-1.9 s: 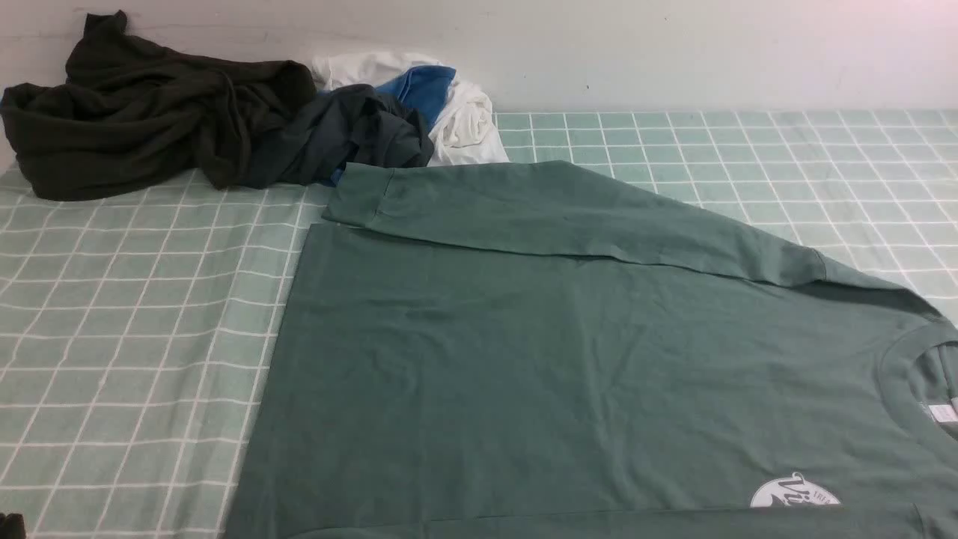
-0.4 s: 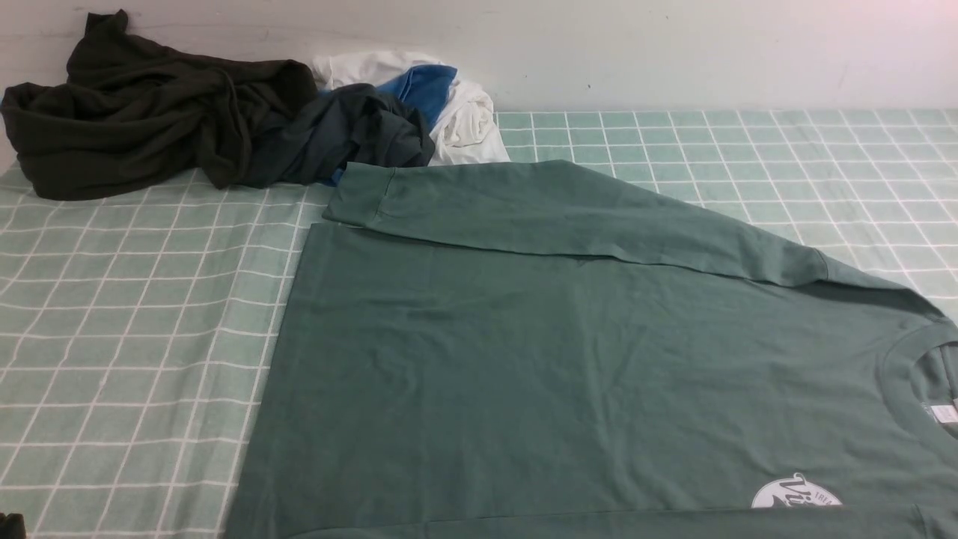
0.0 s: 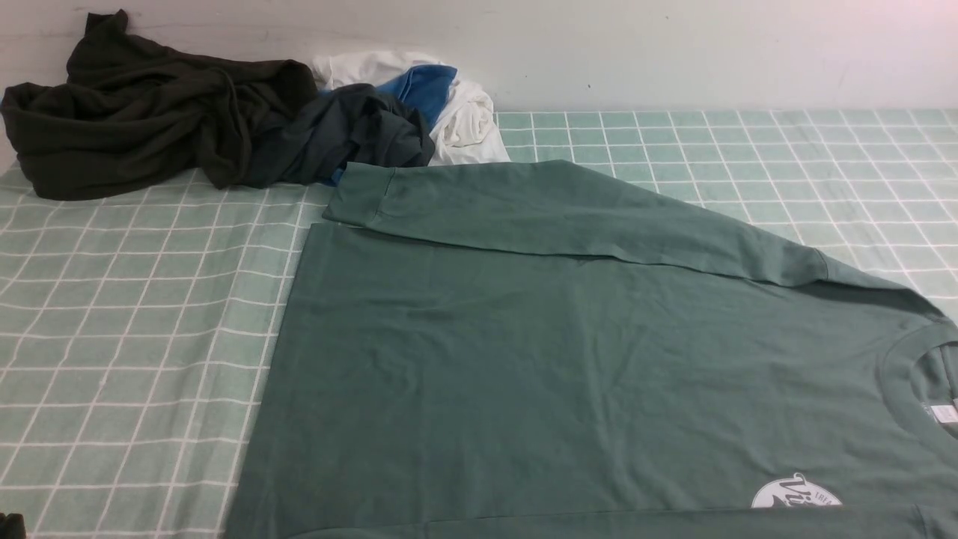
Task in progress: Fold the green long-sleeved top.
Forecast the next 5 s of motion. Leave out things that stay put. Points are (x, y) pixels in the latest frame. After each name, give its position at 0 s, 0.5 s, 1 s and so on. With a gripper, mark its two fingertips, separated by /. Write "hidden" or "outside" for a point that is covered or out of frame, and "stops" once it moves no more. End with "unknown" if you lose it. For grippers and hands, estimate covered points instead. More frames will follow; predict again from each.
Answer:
robot's left gripper: (19, 531)/(20, 531) (87, 521)/(88, 521) (99, 498)/(99, 498) (93, 460)/(93, 460) (192, 538)/outside (292, 521)/outside outside (362, 335)/(362, 335) (388, 255)/(389, 256) (358, 254)/(376, 271) (315, 205)/(350, 211)
robot's right gripper: outside outside outside outside outside (874, 532)/(874, 532) (872, 527)/(872, 527) (895, 475)/(895, 475) (916, 458)/(916, 458) (912, 451)/(912, 451) (878, 452)/(878, 452)

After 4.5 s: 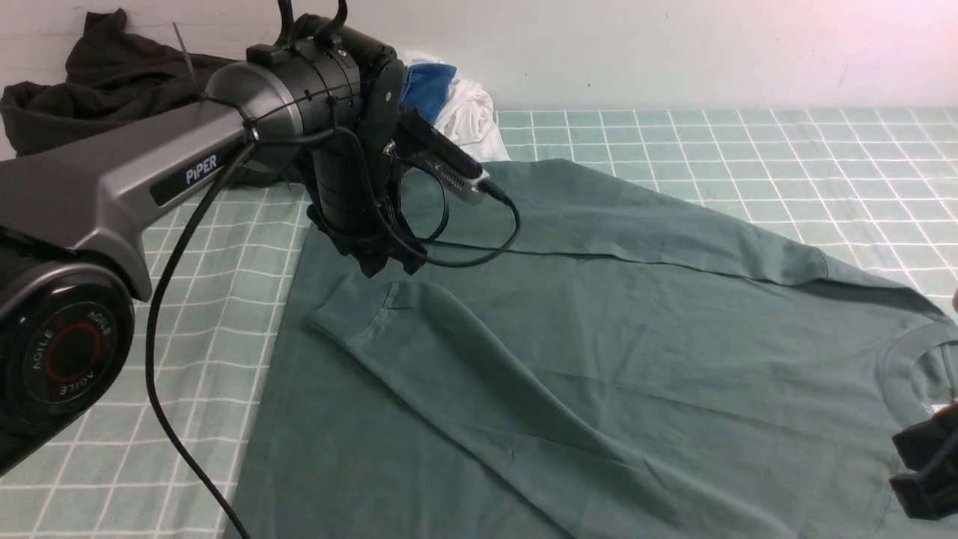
green long-sleeved top: (588, 377) (588, 377) (588, 377) (588, 379) (588, 386) (588, 402) (588, 404) stops
robot's left gripper: (356, 248)/(377, 267) (315, 202)/(350, 207) (345, 206)/(373, 207) (352, 195)/(354, 196) (358, 123)/(360, 124) (265, 288)/(268, 289) (279, 475)/(284, 478) outside outside outside outside
robot's right gripper: (910, 451)/(910, 451) (875, 448)/(875, 448) (861, 416)/(861, 416) (860, 405)/(860, 405) (855, 389)/(855, 389) (855, 386)/(855, 386) (852, 455)/(852, 455) (847, 535)/(847, 535) (827, 526)/(827, 526) (827, 526)/(827, 526) outside

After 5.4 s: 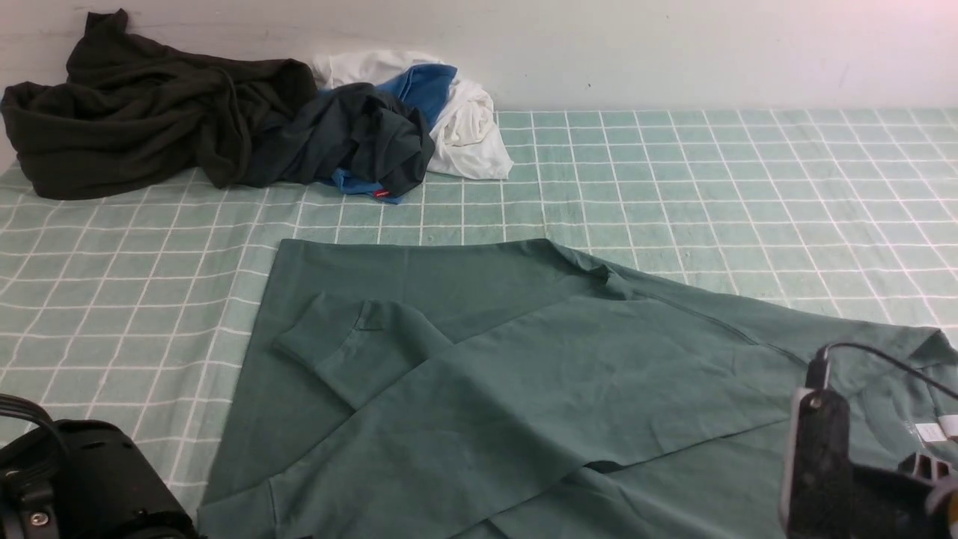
green long-sleeved top: (566, 419) (566, 419) (566, 419) (562, 413) (560, 397) (562, 345) (566, 320) stops
robot's left gripper: outside outside outside outside (236, 491)/(236, 492) (273, 227)/(274, 228) (295, 210)/(296, 211) (278, 195)/(301, 210) (287, 208)/(310, 221) (326, 183)/(326, 183) (270, 431)/(270, 431)
robot's right gripper: outside outside outside outside (768, 435)/(768, 431) (747, 268)/(747, 265) (713, 253)/(714, 251) (695, 212)/(719, 198) (600, 289)/(619, 279) (700, 167)/(723, 166) (760, 166)/(783, 159)

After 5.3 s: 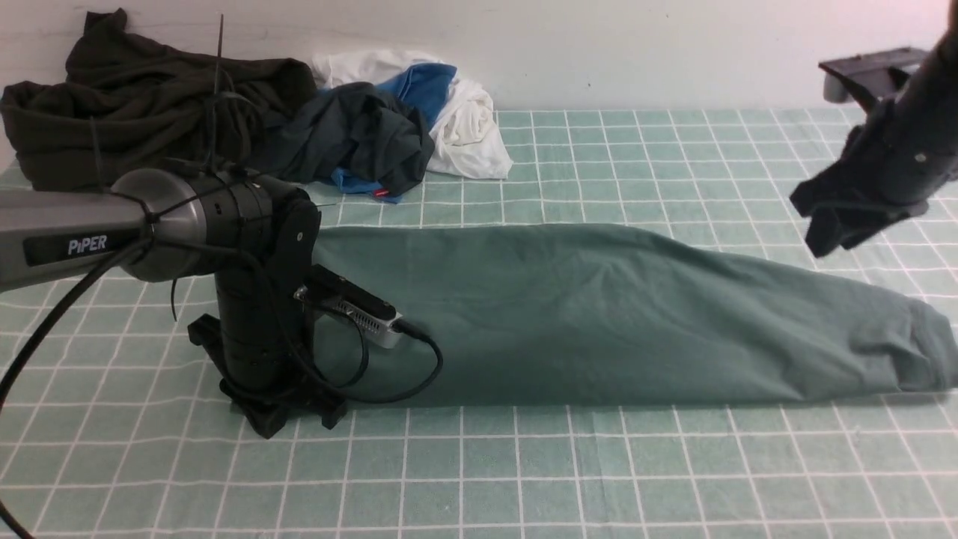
green long-sleeved top: (563, 319) (563, 319) (563, 319) (594, 315) (551, 303) (497, 313) (484, 320) stops
robot's left gripper: (269, 436)/(269, 436) (272, 422)/(272, 422) (270, 398)/(270, 398) (254, 346)/(254, 346) (127, 262)/(127, 262) outside outside (26, 423)/(26, 423) outside outside outside
robot's right gripper: (810, 246)/(835, 240) (933, 314)/outside (899, 363)/outside (938, 326)/(944, 326) (816, 106)/(822, 105) (416, 218)/(421, 216) (334, 255)/(375, 240) (414, 366)/(451, 341) (455, 243)/(496, 210) (661, 265)/(687, 240) (889, 260)/(908, 239)

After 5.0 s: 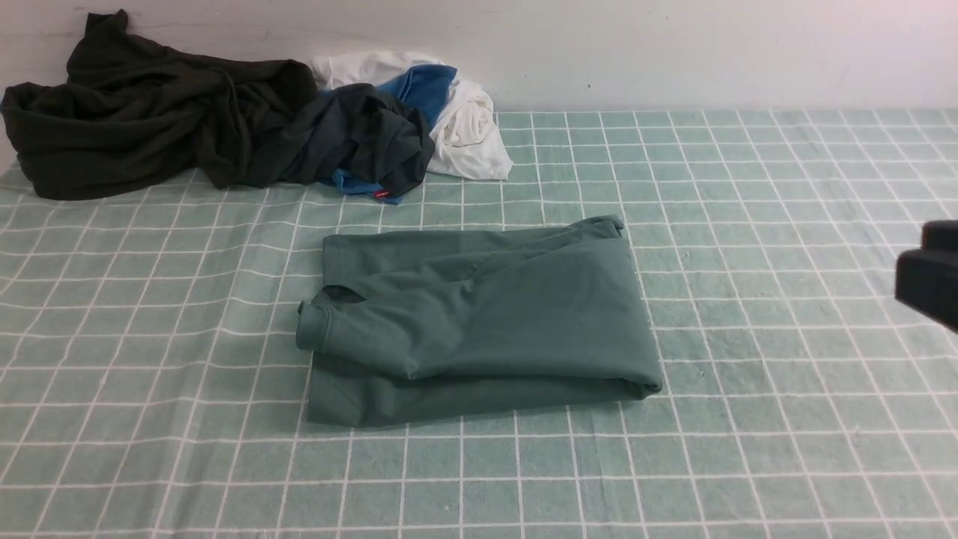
robot's left gripper: outside outside outside outside outside outside outside (43, 529)/(43, 529) stops
robot's right gripper: (899, 268)/(918, 246) (901, 291)/(903, 289) outside outside outside stops

